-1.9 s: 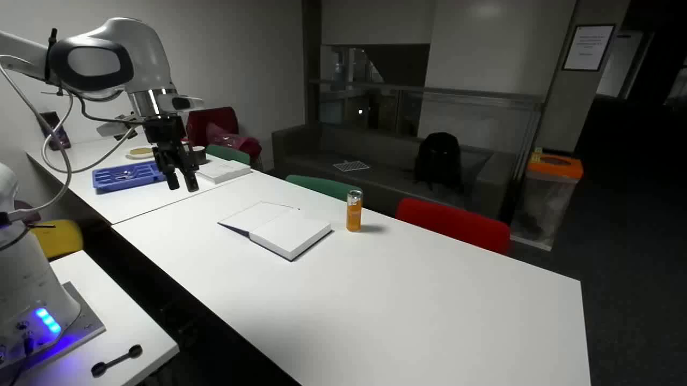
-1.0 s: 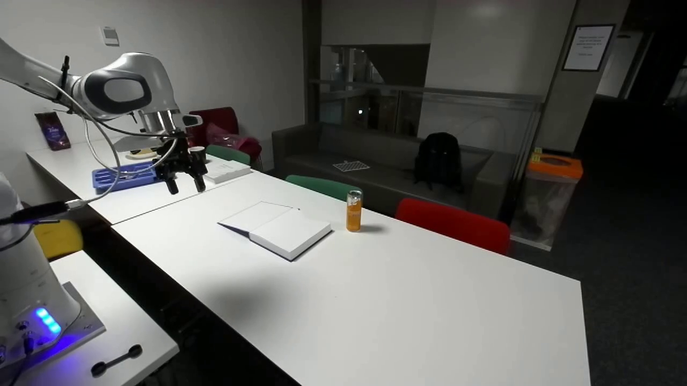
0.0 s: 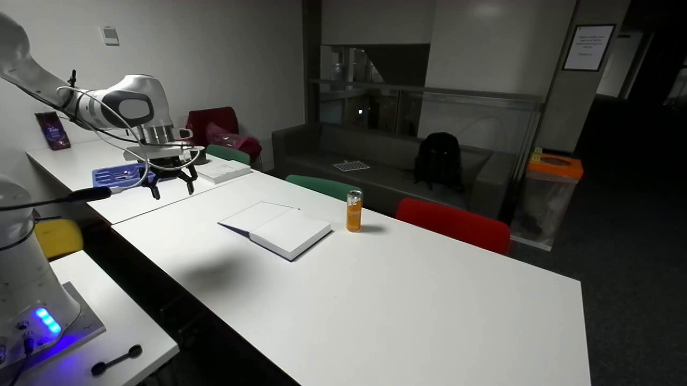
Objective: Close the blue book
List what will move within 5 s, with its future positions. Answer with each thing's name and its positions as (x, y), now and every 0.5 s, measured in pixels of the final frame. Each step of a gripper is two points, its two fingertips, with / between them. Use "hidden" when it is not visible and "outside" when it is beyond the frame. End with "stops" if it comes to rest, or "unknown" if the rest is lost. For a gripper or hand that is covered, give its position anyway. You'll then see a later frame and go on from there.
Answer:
gripper: (192, 195)/(161, 199) (198, 193)/(170, 201) (200, 200)/(175, 211) (204, 198)/(179, 211) (210, 184)/(192, 201) (217, 188)/(200, 206) (233, 203)/(215, 219) (235, 210)/(217, 226) stops

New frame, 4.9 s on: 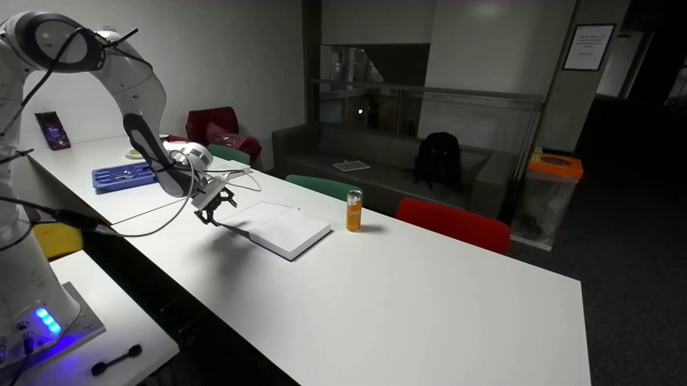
gripper: (234, 208)/(219, 225) (238, 213)/(222, 230) (242, 216)/(228, 233) (245, 216)/(232, 234) (247, 215)/(234, 232) (248, 214)/(235, 232) (249, 212)/(236, 230) (250, 211)/(238, 229) (252, 202)/(241, 221) (251, 192)/(241, 211) (252, 188)/(240, 207)

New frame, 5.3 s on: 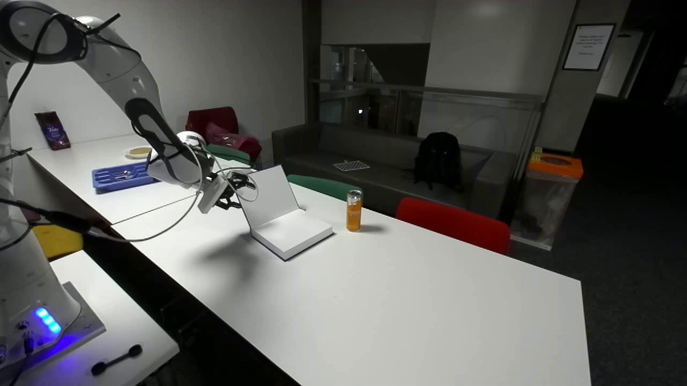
blue hardcover book: (280, 214) (280, 214) (283, 213) (286, 213) (289, 222) (292, 233) stops
gripper: (253, 190)/(241, 207) (252, 193)/(239, 205) (254, 193)/(243, 201) (257, 195)/(249, 202) (261, 201)/(253, 206) (260, 202)/(252, 207) (250, 202)/(241, 206) (236, 209)/(224, 212) (233, 208)/(221, 209) (232, 204)/(221, 203) (232, 202)/(219, 201)

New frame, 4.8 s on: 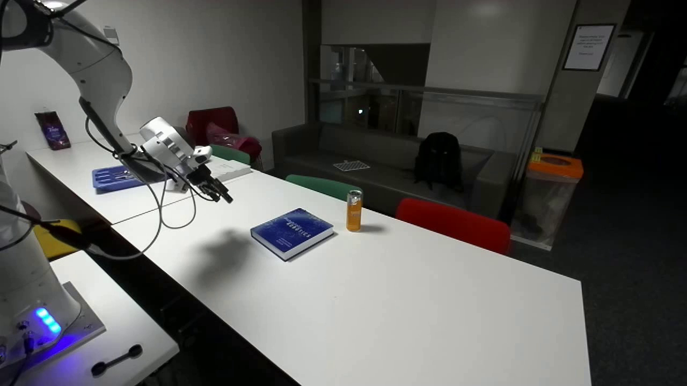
gripper: (231, 202)/(218, 201) (235, 203)/(223, 202) (242, 205)/(229, 203) (248, 210)/(236, 207) (248, 215)/(236, 211) (247, 215)/(235, 212) (249, 220)/(238, 215) (251, 225)/(241, 219) (253, 226)/(243, 220) stops

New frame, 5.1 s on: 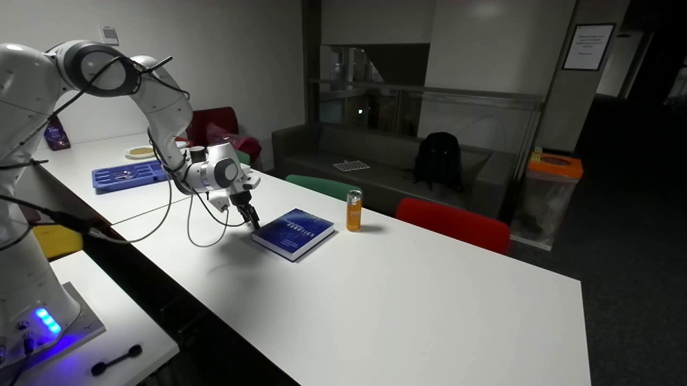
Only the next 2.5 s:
gripper: (258, 229)/(248, 222) (259, 229)/(249, 221) (261, 220)/(250, 214) (258, 201)/(245, 199) (256, 191)/(242, 193) (244, 201)/(227, 204)

